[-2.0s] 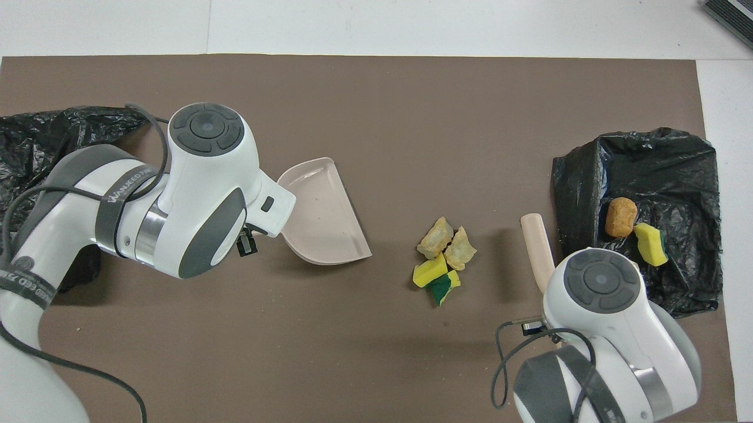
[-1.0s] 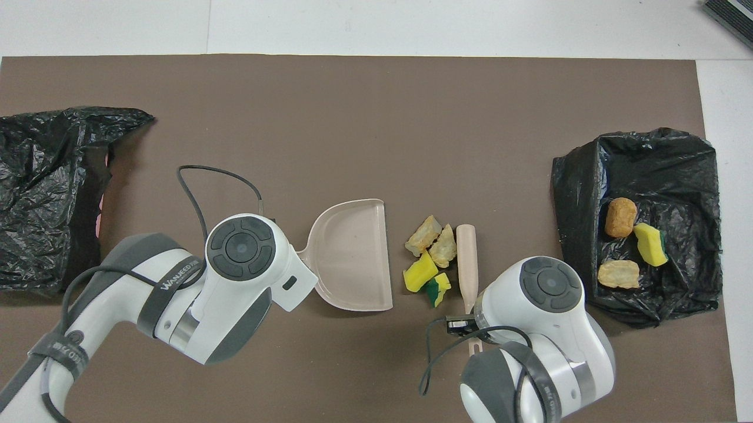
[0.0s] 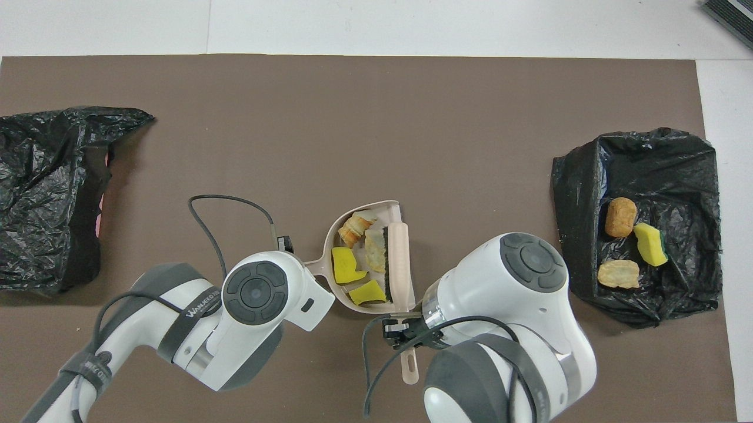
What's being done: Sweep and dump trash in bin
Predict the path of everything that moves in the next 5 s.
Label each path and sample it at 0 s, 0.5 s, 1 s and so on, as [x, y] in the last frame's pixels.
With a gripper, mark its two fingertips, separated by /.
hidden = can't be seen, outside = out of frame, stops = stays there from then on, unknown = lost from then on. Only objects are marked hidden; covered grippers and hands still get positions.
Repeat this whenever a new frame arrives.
beige dustpan: [352, 257] [336, 235] [332, 232] [243, 194] [199, 193] [109, 194] [17, 202] [5, 210] hidden hidden [47, 187]
beige hand brush: [402, 297] [434, 306] [435, 308] [375, 340] [378, 343] stops
golden crusted bread piece: [355, 227] [331, 206] [327, 203] [245, 163] [204, 160] [111, 158] [15, 165] [5, 177] [5, 185] [2, 189] hidden
pale bread piece: [375, 248] [359, 228] [358, 225] [274, 188] [231, 187] [138, 187] [48, 198] [34, 208] [26, 206] [26, 206] hidden
yellow sponge piece: [346, 264] [326, 243] [323, 240] [234, 203] [191, 202] [96, 203] [9, 204] hidden [1, 235] hidden hidden
yellow-green sponge piece: [367, 293] [348, 268] [345, 265] [255, 231] [210, 231] [113, 233] [27, 235] hidden [4, 258] stops
robot's left gripper: [293, 277]/[291, 262] [268, 253]/[265, 238] [215, 222]/[212, 206] [165, 209]/[164, 192] [78, 205]/[78, 187] outside outside outside outside outside outside
robot's right gripper: [409, 343]/[395, 343] [446, 358]/[431, 359] [408, 384]/[394, 384] [382, 383]/[369, 383] [390, 384]/[378, 385] [393, 384]/[380, 385] [410, 343]/[367, 341] [453, 276]/[405, 267] [567, 222]/[514, 214] [707, 212]/[643, 202] outside/[703, 218]

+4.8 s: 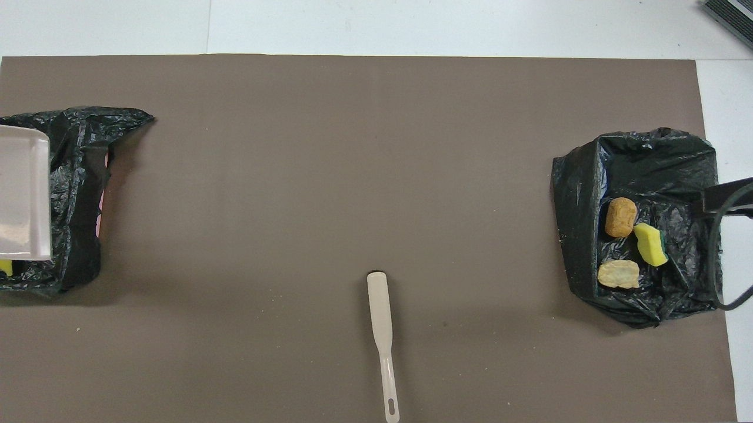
beige dustpan: [14, 194] [84, 178] [158, 166] [244, 158] [345, 165] [384, 176] stops
robot's left gripper: outside [3, 204]/outside [130, 202]/[116, 189] [251, 204]/[236, 195] [347, 215]/[332, 210] [384, 236]/[369, 233] [376, 236]/[355, 233] [345, 212]/[300, 211] [281, 183]/[233, 180] [182, 167]/[130, 160] [108, 168]/[52, 166]
robot's right gripper: outside/[698, 209] outside/[699, 222] outside/[705, 225] outside/[708, 225] outside/[708, 225] outside/[709, 226] stops

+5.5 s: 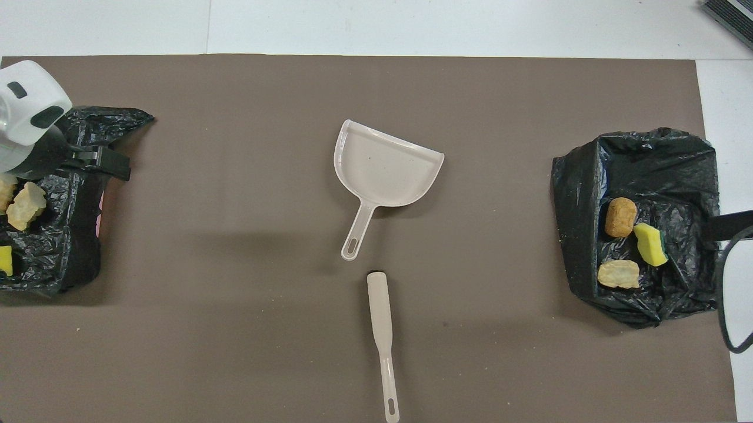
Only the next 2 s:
robot's left gripper: [135, 176]/[77, 172] [118, 191]/[57, 184] [106, 202]/[43, 195] [100, 208]/[36, 200] [100, 209]/[35, 201]

